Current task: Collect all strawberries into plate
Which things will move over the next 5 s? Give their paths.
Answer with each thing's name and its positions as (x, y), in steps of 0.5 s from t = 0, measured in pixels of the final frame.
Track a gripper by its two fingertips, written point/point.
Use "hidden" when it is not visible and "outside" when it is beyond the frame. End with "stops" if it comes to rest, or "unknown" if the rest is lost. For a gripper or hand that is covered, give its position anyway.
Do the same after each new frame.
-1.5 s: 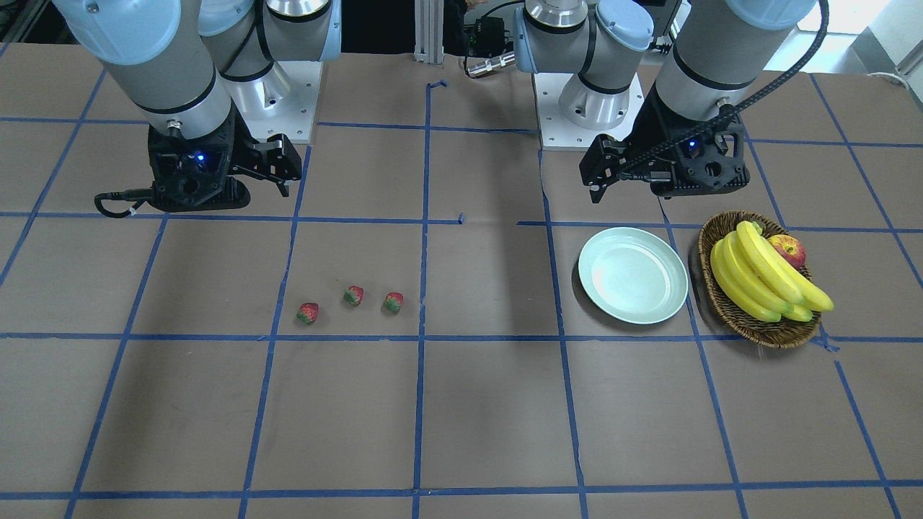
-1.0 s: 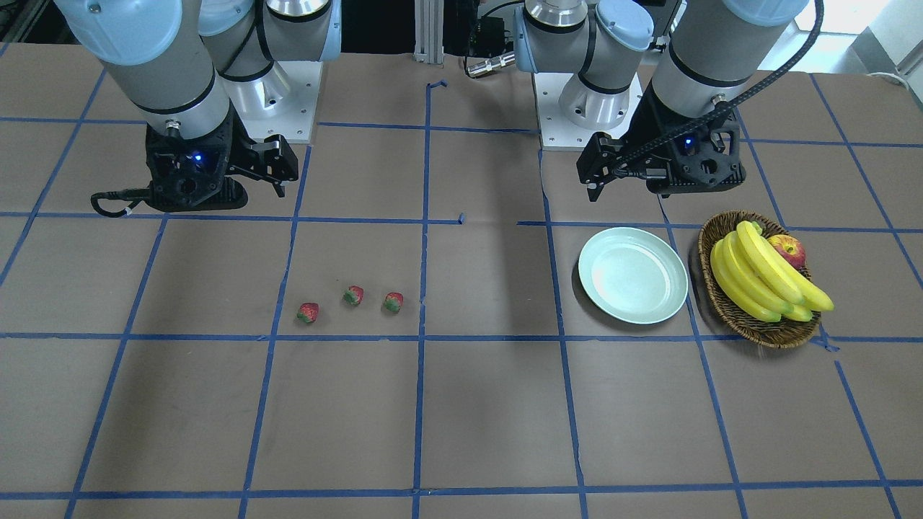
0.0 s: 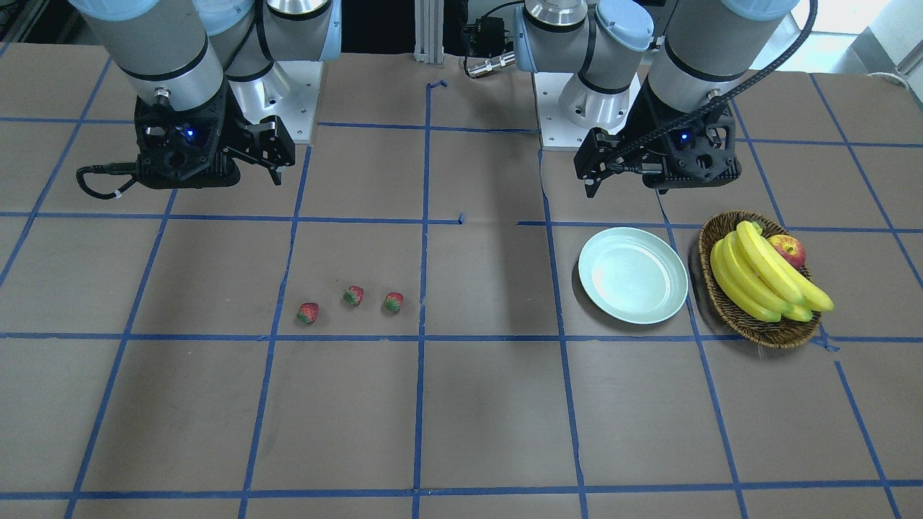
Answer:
robot's left gripper: (656, 190)/(591, 194) (649, 191)/(585, 195) (645, 191)/(581, 195) (646, 190)/(582, 194) (644, 190)/(581, 194) (644, 190)/(581, 194) (641, 191)/(579, 197) stops
robot's right gripper: (277, 181)/(206, 184) (281, 185)/(210, 188) (285, 188)/(215, 191) (287, 199)/(220, 204) (288, 219)/(221, 222) (297, 265)/(234, 262) (308, 301)/(251, 293) (318, 313)/(267, 298) (333, 312)/(285, 297) (331, 317)/(288, 303) (319, 318)/(290, 308)

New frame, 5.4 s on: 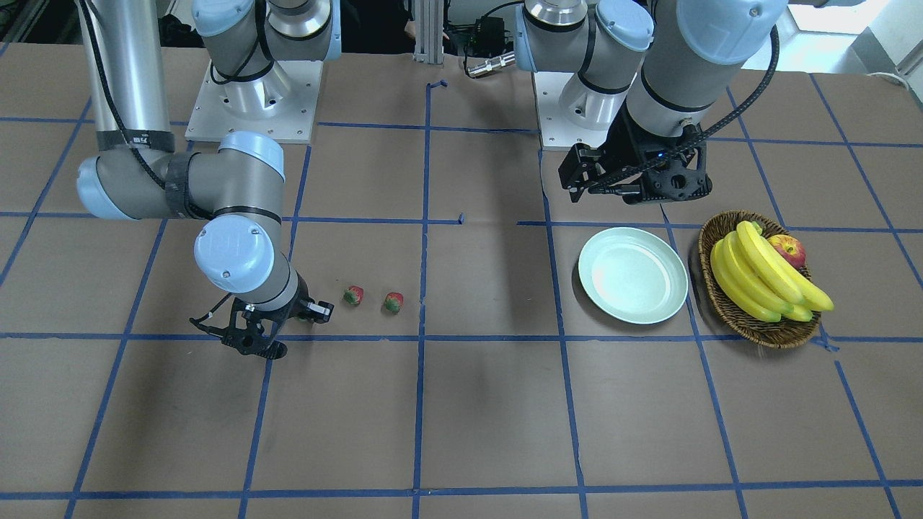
red strawberry: hidden hidden (340, 314) hidden hidden hidden (452, 294) stops
robot's right gripper: (313, 318)/(296, 312) (302, 331)/(282, 326) (380, 313)/(359, 310) (439, 299)/(421, 298) (462, 298)/(445, 298) (465, 292)/(442, 292) (479, 288)/(428, 289) (445, 297)/(389, 297) (375, 296)/(316, 303) (357, 289)/(302, 296) (366, 291)/(314, 289)

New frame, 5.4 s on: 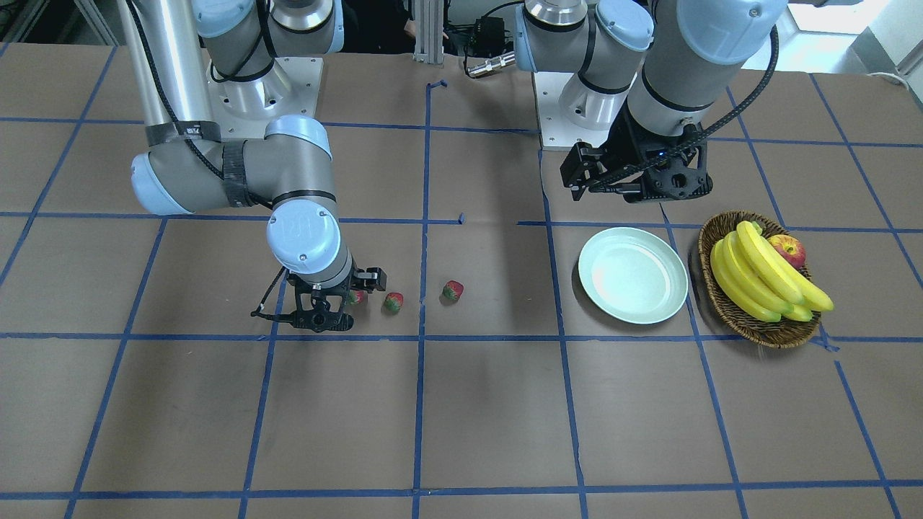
red strawberry: (353, 296) (353, 296) (353, 296) hidden hidden hidden hidden hidden hidden (512, 293) (512, 293)
robot's left gripper: (637, 190)/(577, 196) (633, 190)/(574, 196) (633, 190)/(574, 196) (635, 190)/(575, 196) (652, 185)/(590, 192) (679, 181)/(617, 190) stops
robot's right gripper: (369, 288)/(320, 285) (368, 289)/(323, 285) (352, 292)/(338, 291) (347, 307)/(332, 306) (407, 289)/(392, 289) (465, 279)/(451, 280) (493, 280)/(480, 282) (500, 275)/(486, 277) (505, 275)/(479, 279) (507, 272)/(462, 278) (451, 276)/(395, 278)

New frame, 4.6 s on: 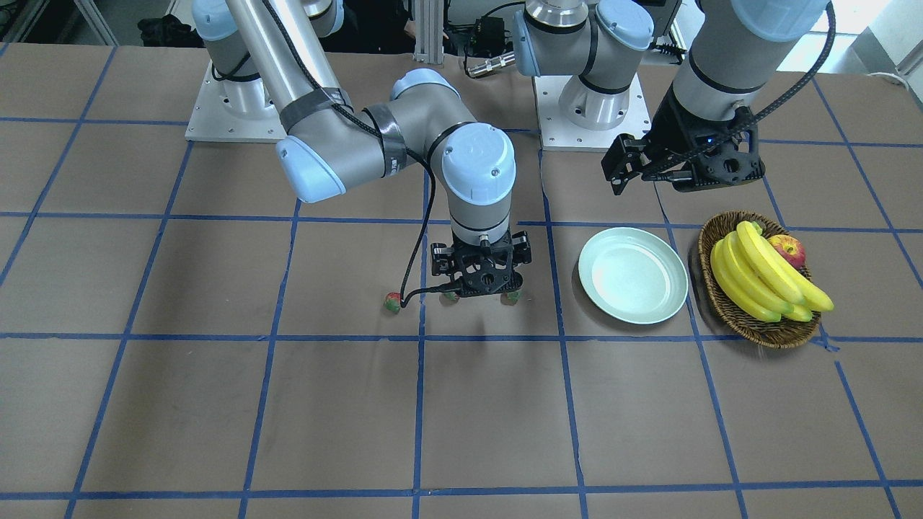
robot's right gripper: (504, 272)/(455, 278) (440, 278)/(383, 279) (406, 294)/(352, 292) (405, 310)/(355, 308) (404, 301)/(355, 299) (405, 304)/(357, 300) (400, 304)/(367, 301) (393, 304)/(376, 303) (399, 313)/(380, 312) (449, 299)/(430, 298) (479, 296)/(460, 295)

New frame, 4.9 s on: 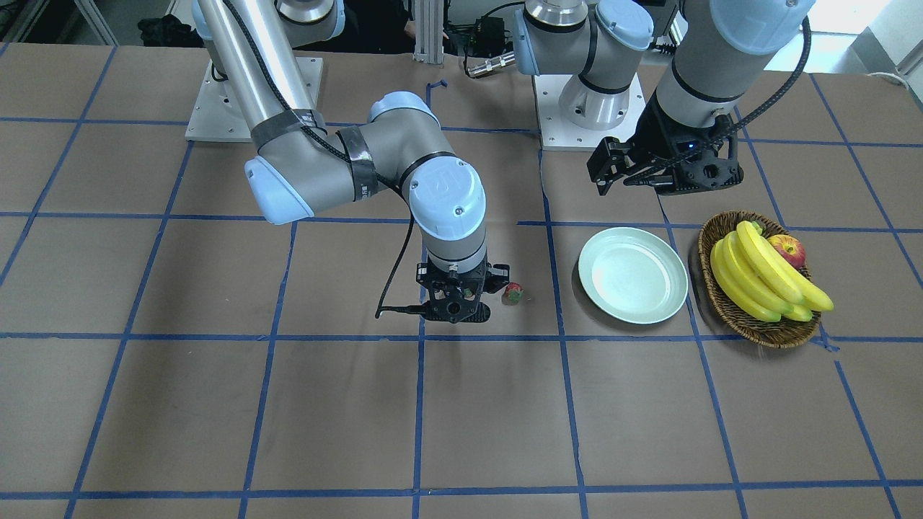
robot's left gripper: (662, 183)/(602, 191) (660, 183)/(600, 191) (659, 183)/(600, 191) (659, 183)/(600, 191) (659, 183)/(600, 191) (657, 184)/(598, 192) (652, 187)/(593, 194) (641, 205)/(583, 212) (609, 232)/(551, 239) (573, 271)/(521, 279) (553, 288)/(512, 297)
robot's right gripper: (475, 295)/(457, 294) (486, 295)/(468, 294) (490, 297)/(473, 297) (496, 296)/(477, 296) (504, 294)/(472, 294) (508, 290)/(467, 291) (485, 272)/(429, 274) (397, 242)/(335, 244) (345, 232)/(279, 233) (311, 221)/(242, 221) (304, 219)/(237, 220)

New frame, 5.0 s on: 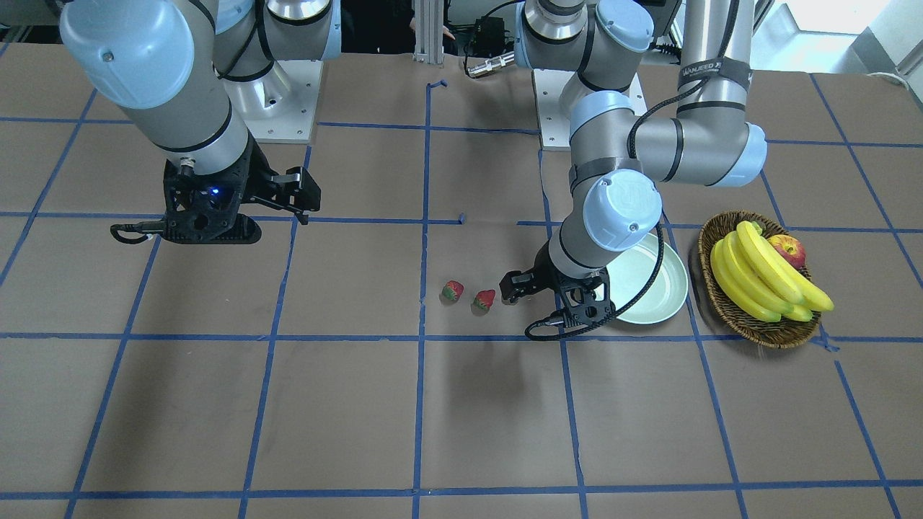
robot's left gripper: (554, 288)/(512, 297) (537, 295)/(498, 305) (533, 295)/(496, 305) (532, 292)/(496, 304) (533, 286)/(497, 299) (536, 284)/(499, 298) (534, 282)/(499, 295) (526, 287)/(512, 292) (568, 288)/(551, 292) (645, 274)/(628, 277) (661, 264)/(639, 267)

